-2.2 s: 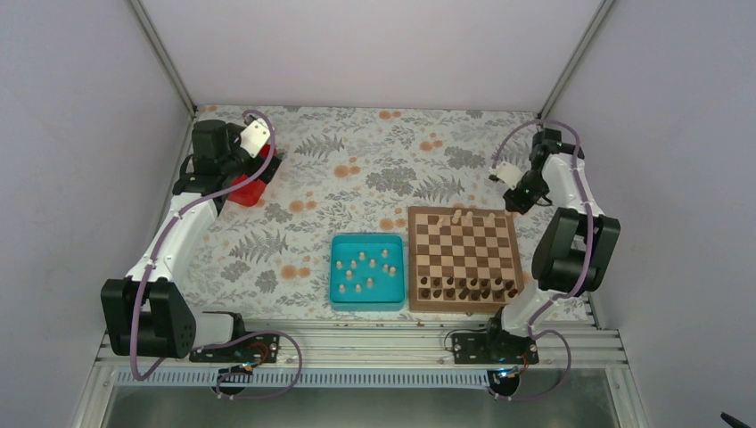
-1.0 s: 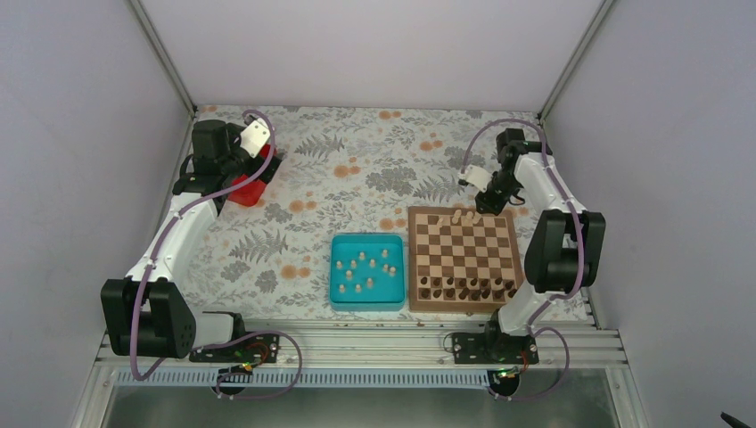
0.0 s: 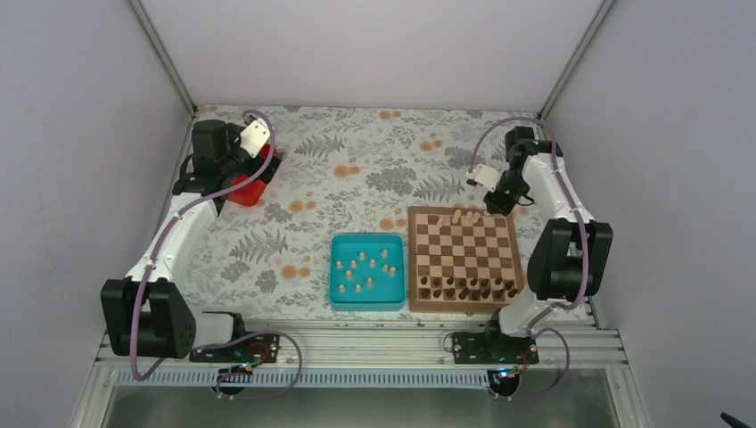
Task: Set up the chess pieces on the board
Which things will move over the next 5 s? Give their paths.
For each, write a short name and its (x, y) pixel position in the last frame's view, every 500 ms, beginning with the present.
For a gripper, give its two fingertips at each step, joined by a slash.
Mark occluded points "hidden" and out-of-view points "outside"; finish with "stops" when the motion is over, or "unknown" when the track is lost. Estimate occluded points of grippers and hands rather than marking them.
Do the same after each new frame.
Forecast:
robot's right gripper: (490, 211)/(493, 208) (475, 206)/(477, 203) (474, 206)/(475, 204) (476, 215)/(478, 212) (483, 218)/(485, 215) (497, 225)/(499, 223) (486, 217)/(487, 215) (479, 215)/(480, 213) (480, 216)/(482, 214) (477, 221)/(484, 212) (514, 215)/(527, 205)

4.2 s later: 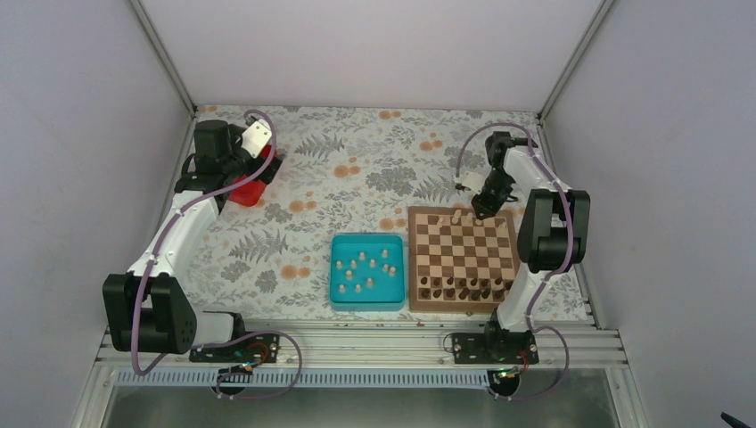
robot's right gripper: (479, 218)/(483, 214) (486, 214)/(495, 203) (510, 225)/(522, 216) (502, 227)/(513, 219) (501, 228)/(511, 221) (503, 226)/(507, 223) (494, 217)/(497, 213) (492, 214)/(495, 211) (491, 219)/(494, 216) (490, 221)/(495, 215) (490, 207)/(498, 199)

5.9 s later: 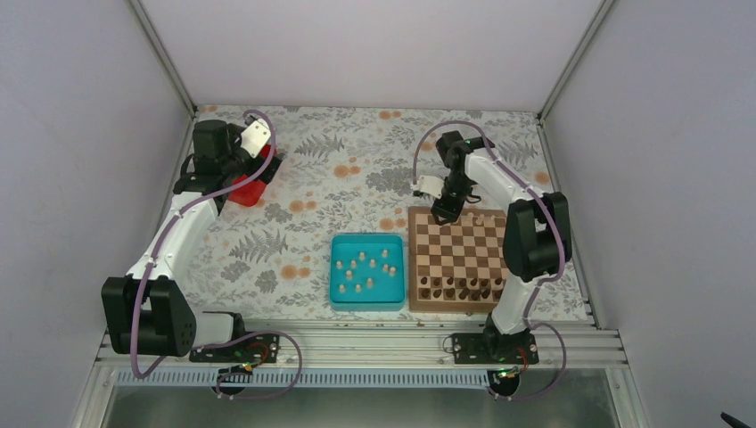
robot's right gripper: (438, 224)/(443, 212) (438, 226)/(443, 214) (439, 225)/(442, 217) (440, 221)/(442, 216) (436, 214)/(437, 209) (434, 216)/(436, 212) (432, 219)/(437, 209) (407, 213)/(410, 199) (370, 272)/(369, 258) (370, 286)/(367, 270) (370, 286)/(368, 275)

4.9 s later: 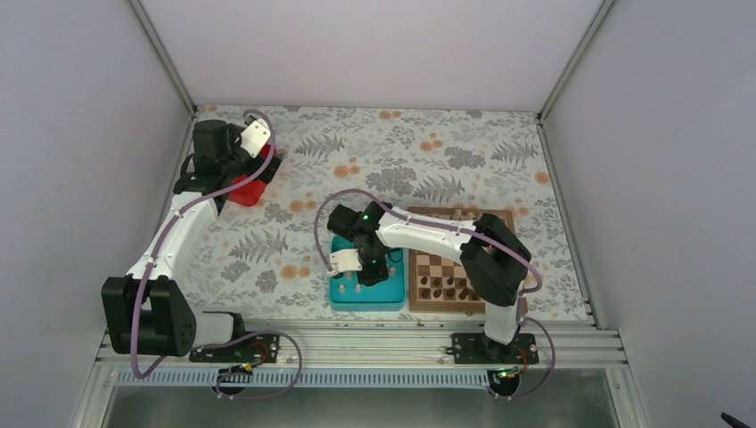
robot's right gripper: (369, 285)/(367, 273) (370, 284)/(369, 277) (371, 275)/(371, 271) (419, 206)/(421, 202) (449, 203)/(451, 200) (447, 214)/(449, 210) (446, 217)/(447, 213) (445, 218)/(447, 213) (442, 211)/(448, 197) (369, 246)/(368, 228) (389, 272)/(389, 255)

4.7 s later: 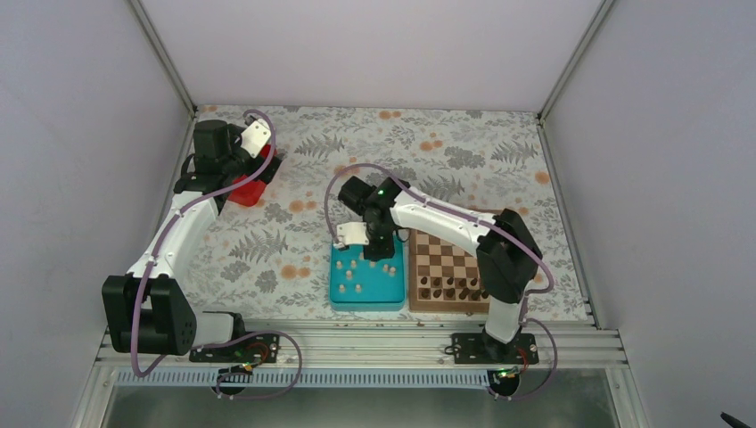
robot's right gripper: (375, 260)/(373, 243) (392, 275)/(392, 258) (394, 276)/(394, 260) (394, 275)/(394, 260) (394, 270)/(394, 263) (391, 249)/(391, 244) (425, 212)/(427, 208) (423, 217)/(425, 212) stops

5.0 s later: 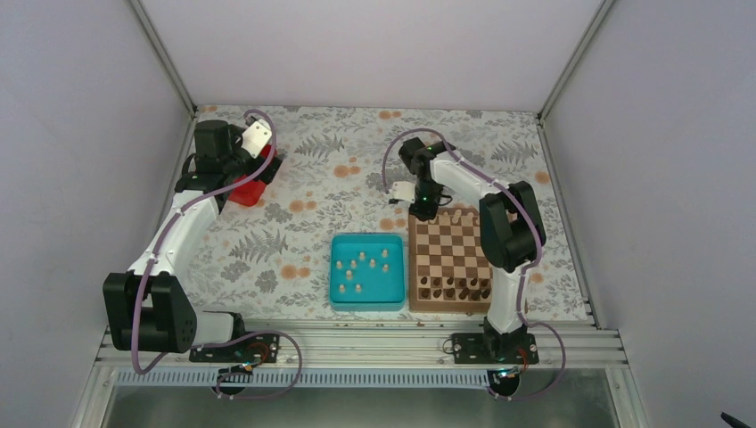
robot's right gripper: (423, 220)/(424, 215) (421, 222)/(425, 207) (370, 249)/(368, 230) (356, 268)/(353, 251) (351, 277)/(347, 260) (349, 276)/(345, 263) (351, 278)/(349, 270) (350, 279)/(348, 275) (367, 233)/(367, 229) (483, 183)/(485, 180) (503, 217)/(506, 214)

